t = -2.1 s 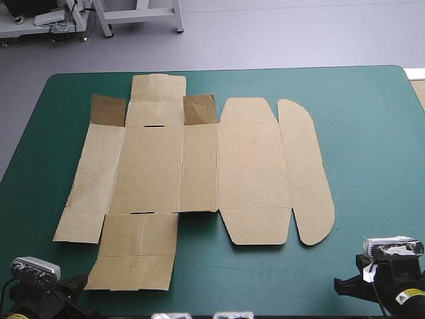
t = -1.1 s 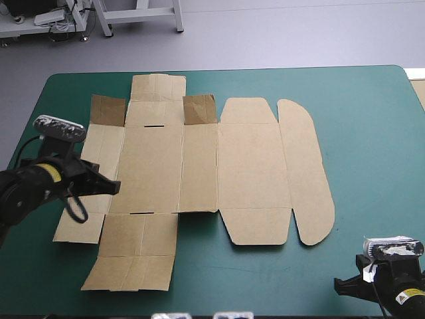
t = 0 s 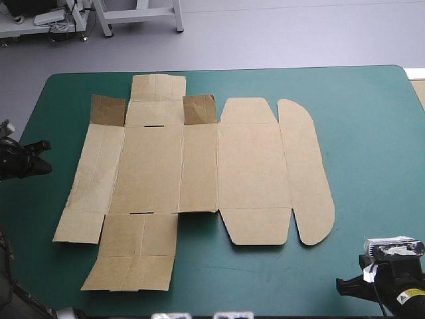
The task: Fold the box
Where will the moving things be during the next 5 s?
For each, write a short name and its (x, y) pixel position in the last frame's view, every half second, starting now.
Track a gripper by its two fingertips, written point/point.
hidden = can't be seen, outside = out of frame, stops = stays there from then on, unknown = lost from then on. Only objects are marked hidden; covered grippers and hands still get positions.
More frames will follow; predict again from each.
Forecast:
cardboard box: (194, 178) (194, 178) (194, 178) (197, 177) (201, 176) (201, 175) (214, 185) (240, 210) (250, 215) stops
left gripper: (51, 166)/(50, 171) (63, 172)/(49, 183) (80, 182)/(65, 193) (94, 184)/(84, 192) (107, 183)/(101, 187) (113, 161)/(109, 163) (134, 144)/(130, 144) (171, 142)/(169, 141) (206, 145)/(205, 141) (212, 149)/(211, 144) (211, 150)/(210, 145)
right gripper: (360, 256)/(363, 256) (360, 256)/(363, 256) (360, 256)/(363, 256) (360, 256)/(363, 256) (360, 256)/(363, 256) (360, 256)/(363, 256) (360, 256)/(363, 256) (360, 256)/(363, 256) (371, 228)/(374, 227) (355, 139)/(357, 137) (345, 127)/(347, 125)

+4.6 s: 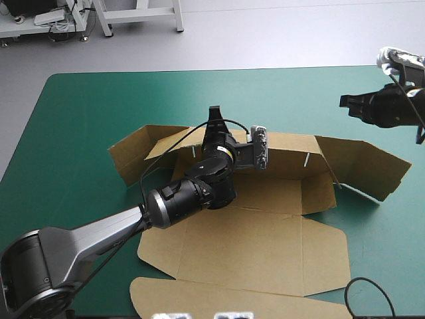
cardboard box: (250, 219) (248, 218) (245, 216) (245, 216) (244, 216) (240, 215) (238, 216) (238, 218) (236, 218) (231, 218) (229, 218)
left gripper: (211, 150)/(210, 145) (211, 150)/(210, 145) (211, 150)/(210, 145) (212, 151)/(210, 145) (212, 151)/(211, 146) (212, 151)/(211, 146) (212, 151)/(211, 146) (212, 151)/(211, 146) (213, 151)/(212, 143) (209, 156)/(207, 142) (203, 158)/(205, 141)
right gripper: (349, 114)/(351, 111) (344, 132)/(346, 129) (339, 150)/(341, 148) (358, 162)/(359, 159) (364, 162)/(365, 159) (354, 161)/(356, 158) (341, 168)/(342, 164) (326, 175)/(327, 171) (326, 176)/(327, 172) (324, 181)/(325, 176) (321, 190)/(323, 184)

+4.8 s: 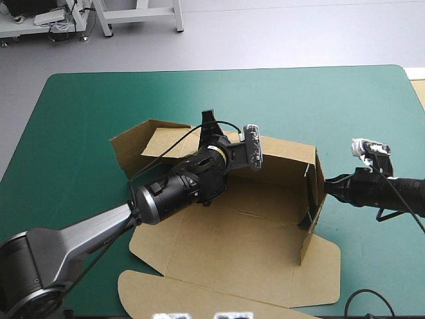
left gripper: (203, 159)/(204, 142) (204, 157)/(206, 140) (205, 155)/(207, 139) (207, 154)/(209, 138) (210, 154)/(212, 138) (213, 155)/(215, 138) (208, 150)/(210, 134) (207, 149)/(209, 133) (207, 149)/(209, 133) (203, 155)/(205, 139) (198, 165)/(199, 149)
right gripper: (322, 188)/(323, 182) (320, 194)/(324, 188) (318, 200)/(325, 193) (313, 203)/(323, 196) (301, 195)/(314, 188) (289, 186)/(305, 180) (300, 182)/(317, 175) (301, 182)/(317, 175) (300, 179)/(315, 176) (301, 177)/(314, 176) (304, 176)/(315, 176)

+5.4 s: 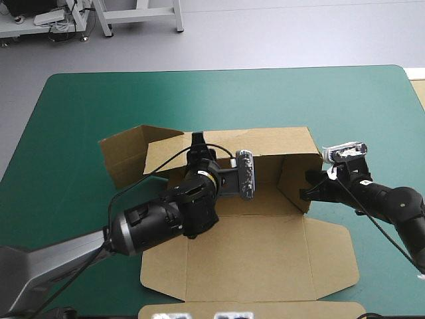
cardboard box: (235, 219) (236, 217) (237, 216) (238, 213) (238, 209) (239, 206) (241, 207) (242, 208) (245, 210) (247, 168) (224, 140)
left gripper: (193, 172)/(194, 156) (142, 140)/(137, 132) (90, 108)/(81, 107) (65, 104)/(54, 107) (58, 118)/(47, 122) (55, 130)/(45, 134) (70, 130)/(60, 134) (85, 130)/(76, 134) (86, 129)/(76, 132) (44, 107)/(41, 112) (68, 87)/(67, 91)
right gripper: (305, 175)/(316, 175) (305, 171)/(315, 171) (304, 166)/(314, 166) (306, 145)/(317, 145) (309, 113)/(322, 114) (309, 92)/(324, 92) (302, 111)/(314, 110) (294, 130)/(304, 128) (287, 146)/(296, 143) (311, 97)/(318, 95) (320, 69)/(328, 67)

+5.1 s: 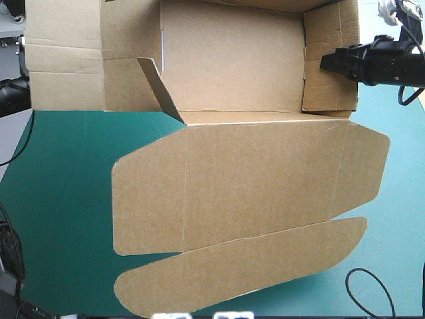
cardboard box: (219, 136) (232, 134) (240, 136) (241, 135) (236, 134) (219, 139) (201, 145) (193, 135) (211, 126) (232, 127) (234, 134)
left gripper: (74, 84)/(74, 88) (115, 76)/(115, 80) (146, 73)/(146, 78) (155, 76)/(155, 82) (144, 80)/(144, 87) (112, 86)/(112, 92) (81, 91)/(81, 96) (77, 80)/(77, 85) (105, 66)/(105, 71) (133, 62)/(133, 68) (149, 65)/(149, 71)
right gripper: (321, 64)/(329, 63) (321, 69)/(328, 68) (309, 72)/(316, 71) (302, 74)/(309, 73) (301, 73)/(308, 72) (301, 71)/(309, 70) (302, 68)/(310, 67) (300, 61)/(309, 60) (300, 56)/(308, 55) (302, 57)/(311, 56) (300, 62)/(308, 61)

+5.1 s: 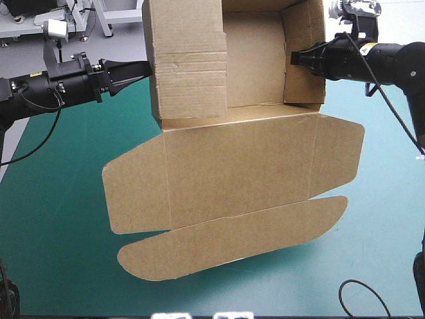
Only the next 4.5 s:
cardboard box: (234, 136) (239, 138) (232, 147) (226, 156) (221, 169) (222, 196) (218, 216) (218, 221) stops
left gripper: (151, 65)/(152, 72) (162, 77)/(162, 85) (157, 89)/(155, 95) (151, 100)/(147, 105) (150, 112)/(144, 116) (165, 132)/(157, 135) (169, 151)/(161, 154) (175, 157)/(167, 160) (182, 156)/(168, 156) (186, 155)/(165, 152)
right gripper: (299, 63)/(307, 62) (294, 67)/(302, 66) (284, 75)/(292, 74) (274, 84)/(283, 83) (269, 96)/(277, 95) (277, 125)/(285, 124) (274, 154)/(282, 153) (271, 163)/(280, 163) (266, 160)/(280, 158) (262, 150)/(282, 146)

